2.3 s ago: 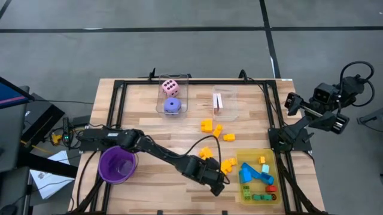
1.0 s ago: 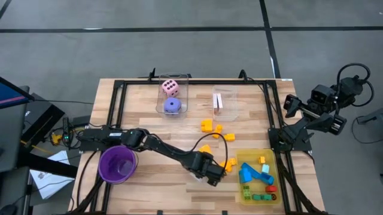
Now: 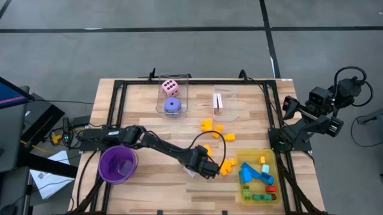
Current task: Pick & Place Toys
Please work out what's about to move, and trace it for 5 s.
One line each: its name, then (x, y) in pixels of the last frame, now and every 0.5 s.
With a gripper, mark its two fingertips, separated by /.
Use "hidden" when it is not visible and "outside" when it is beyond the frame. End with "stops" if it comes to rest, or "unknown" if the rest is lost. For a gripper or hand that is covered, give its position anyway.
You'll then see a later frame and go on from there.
light purple card box: (191, 170) (191, 170) (192, 171) (194, 171) (201, 167) (207, 152) (197, 148) (191, 146) (191, 148) (192, 148) (196, 146)
robot's left gripper: (189, 159)/(202, 167) (188, 160)/(201, 168) (185, 164)/(198, 172) (186, 166)/(196, 172) (198, 165)/(208, 173) (203, 151)/(208, 160) (196, 138)/(195, 146) (191, 147)/(186, 157) (191, 148)/(185, 157) (191, 148)/(185, 157) (190, 143)/(184, 154)
robot's right gripper: (301, 131)/(283, 121) (301, 131)/(283, 121) (301, 132)/(282, 121) (301, 132)/(283, 121) (289, 141)/(275, 127) (264, 152)/(255, 135) (218, 145)/(211, 127) (200, 151)/(192, 134) (199, 151)/(192, 137) (194, 149)/(191, 143) (197, 147)/(195, 144)

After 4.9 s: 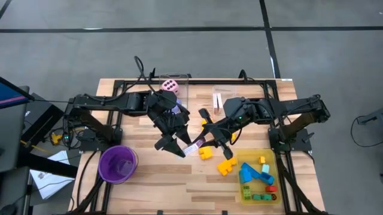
light purple card box: (193, 147) (211, 144) (228, 131) (235, 125) (230, 121) (221, 116) (212, 111) (206, 112) (202, 129) (200, 139) (199, 140)
robot's left gripper: (191, 146)/(185, 156) (185, 128)/(179, 139) (183, 123)/(180, 135) (181, 121)/(181, 132) (185, 120)/(185, 132) (206, 116)/(205, 124) (208, 112)/(207, 119) (208, 112)/(207, 115) (202, 130)/(202, 132) (199, 140)/(198, 142) (197, 142)/(197, 144)
robot's right gripper: (195, 148)/(193, 145) (213, 145)/(212, 142) (231, 131)/(231, 128) (239, 123)/(241, 121) (225, 124)/(227, 123) (224, 115)/(225, 113) (218, 112)/(218, 110) (210, 112)/(211, 110) (221, 123)/(219, 116) (206, 139)/(204, 130) (197, 144)/(196, 135)

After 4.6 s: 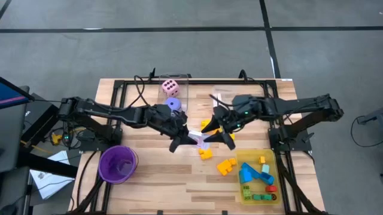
light purple card box: (199, 140) (199, 140) (199, 142) (200, 140) (200, 138) (205, 135) (220, 123) (232, 109) (227, 106) stops
robot's left gripper: (197, 141)/(197, 143) (197, 142)/(197, 144) (197, 142)/(197, 144) (197, 142)/(197, 144) (199, 139)/(199, 141) (198, 138)/(198, 142) (188, 137)/(189, 143) (181, 118)/(182, 124) stops
robot's right gripper: (204, 140)/(202, 132) (197, 143)/(196, 135) (198, 141)/(197, 137) (199, 143)/(198, 138) (198, 141)/(197, 135) (198, 137)/(198, 135) (218, 124)/(219, 123) (231, 105)/(233, 104) (227, 100)/(229, 99) (226, 97)/(228, 96) (224, 99)/(226, 98)

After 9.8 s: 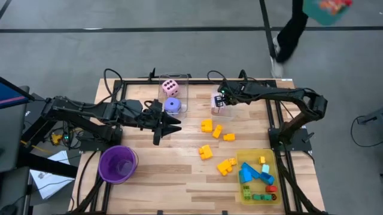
robot's left gripper: (181, 123)/(182, 128) (182, 121)/(182, 127) (183, 112)/(184, 118) stops
robot's right gripper: (226, 100)/(227, 100) (227, 106)/(228, 105) (229, 126)/(232, 120) (233, 140)/(232, 128) (232, 145)/(230, 134) (231, 142)/(230, 131) (231, 142)/(230, 132) (230, 145)/(230, 135) (230, 143)/(230, 137) (228, 140)/(228, 135) (226, 136)/(227, 130)

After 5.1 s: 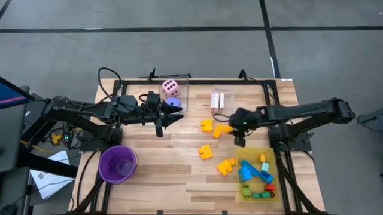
small yellow block: (227, 129) (244, 142) (260, 155) (260, 168) (256, 163) stops
robot's left gripper: (183, 109)/(184, 115) (183, 109)/(184, 115) (183, 109)/(184, 115) (183, 109)/(184, 115) (183, 109)/(184, 115) (184, 107)/(185, 112) (206, 115)/(208, 127) (212, 137)/(211, 152) (217, 151)/(213, 163) (215, 155)/(211, 167) (205, 148)/(201, 159)
robot's right gripper: (228, 134)/(228, 129) (251, 144)/(251, 140) (265, 161)/(265, 156) (265, 173)/(265, 167) (264, 175)/(265, 167) (263, 171)/(264, 163) (260, 159)/(261, 153) (261, 156)/(262, 150) stops

